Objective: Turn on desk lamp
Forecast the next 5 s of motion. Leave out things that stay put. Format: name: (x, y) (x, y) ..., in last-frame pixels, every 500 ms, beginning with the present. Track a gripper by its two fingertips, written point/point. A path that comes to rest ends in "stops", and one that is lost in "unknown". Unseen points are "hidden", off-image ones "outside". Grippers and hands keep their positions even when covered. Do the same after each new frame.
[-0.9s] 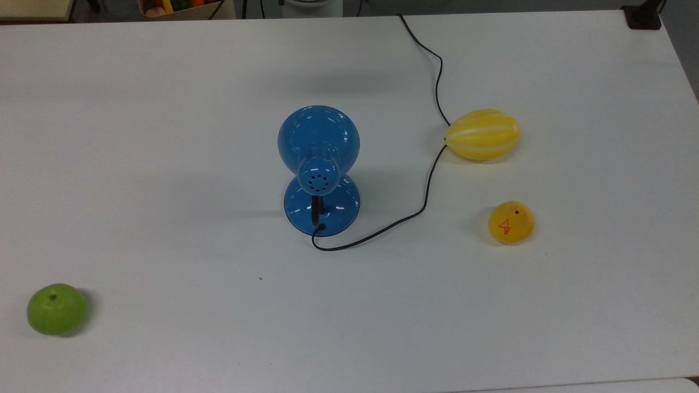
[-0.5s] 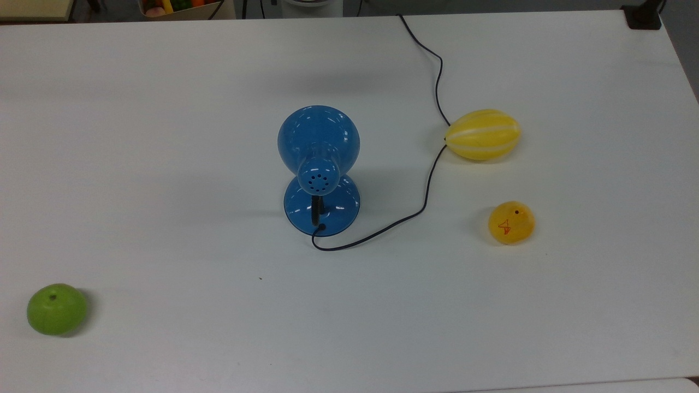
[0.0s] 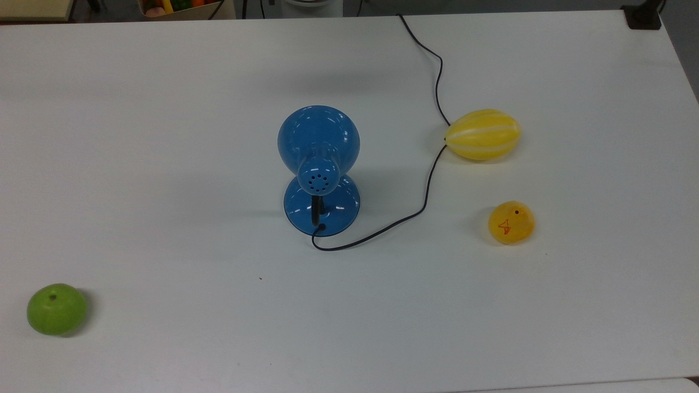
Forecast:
black robot gripper: outside outside (216, 5)/(259, 9) (235, 9)/(240, 9) (252, 42)/(258, 42) (281, 99)/(286, 99) (302, 135)/(307, 135) (315, 162)/(320, 162) (318, 174)/(322, 174) (319, 178)/(323, 178) (320, 181)/(324, 181)

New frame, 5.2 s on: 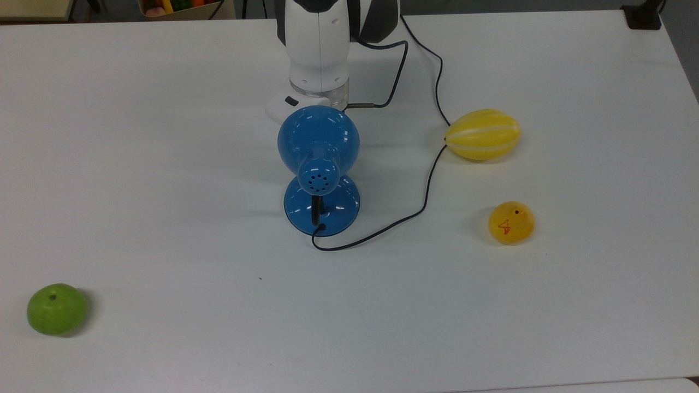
black robot gripper: (320, 181)/(324, 181) (320, 184)/(324, 184) (320, 184)/(324, 184) (322, 182)/(326, 182) (324, 182)/(329, 182) (324, 183)/(329, 183) (322, 168)/(327, 168) (314, 121)/(318, 121) (290, 58)/(296, 58) (269, 35)/(281, 36) outside

